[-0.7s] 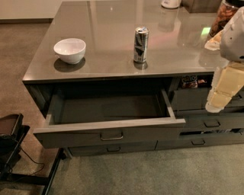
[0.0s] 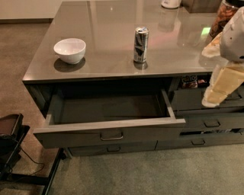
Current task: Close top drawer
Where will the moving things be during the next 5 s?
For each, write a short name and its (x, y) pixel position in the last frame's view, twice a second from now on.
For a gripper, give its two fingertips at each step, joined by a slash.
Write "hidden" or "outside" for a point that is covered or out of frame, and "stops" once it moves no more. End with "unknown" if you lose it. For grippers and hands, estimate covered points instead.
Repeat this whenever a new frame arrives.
robot gripper: (203, 54)/(205, 104) (193, 84)/(193, 103) (184, 104)/(183, 110) (177, 118)/(176, 123) (169, 132)/(168, 135) (163, 135)/(163, 137) (157, 137)/(157, 140) (154, 138)/(153, 140) (153, 135)/(153, 138) (152, 132)/(152, 135) (150, 127)/(150, 130)

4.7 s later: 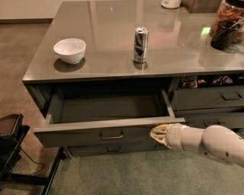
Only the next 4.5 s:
gray drawer with metal handle: (110, 115) (110, 111) (109, 107) (109, 102) (108, 97) stops
robot gripper: (151, 131)/(151, 134) (150, 124)/(149, 128) (148, 118)/(147, 121) (146, 112)/(146, 115) (144, 106)/(143, 109) (146, 111)/(145, 114) (148, 117)/(148, 120) (150, 119)/(149, 126) (151, 117)/(149, 135) (151, 116)/(149, 140)

